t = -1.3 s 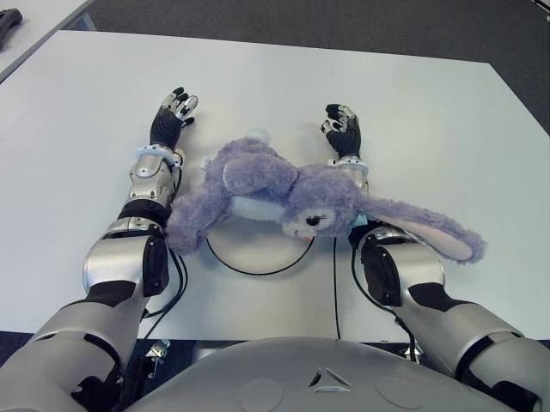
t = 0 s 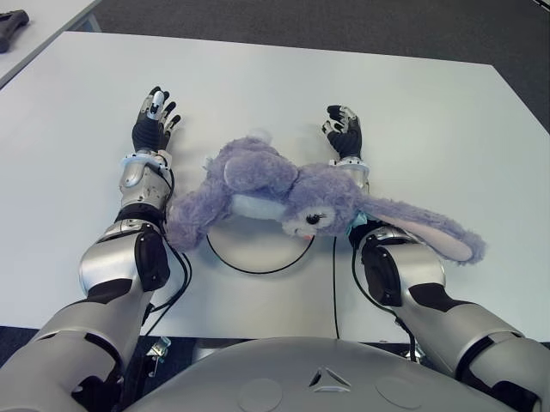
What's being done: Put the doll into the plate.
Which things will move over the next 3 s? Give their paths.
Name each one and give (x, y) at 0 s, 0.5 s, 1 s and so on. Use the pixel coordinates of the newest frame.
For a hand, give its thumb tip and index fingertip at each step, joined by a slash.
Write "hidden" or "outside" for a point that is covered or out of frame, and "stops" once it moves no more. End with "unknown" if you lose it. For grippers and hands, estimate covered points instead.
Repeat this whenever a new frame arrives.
left robot hand: (161, 93)/(157, 88) (168, 94)/(160, 88) (191, 106)/(177, 94) (196, 110)/(174, 93) (202, 113)/(171, 92) stops

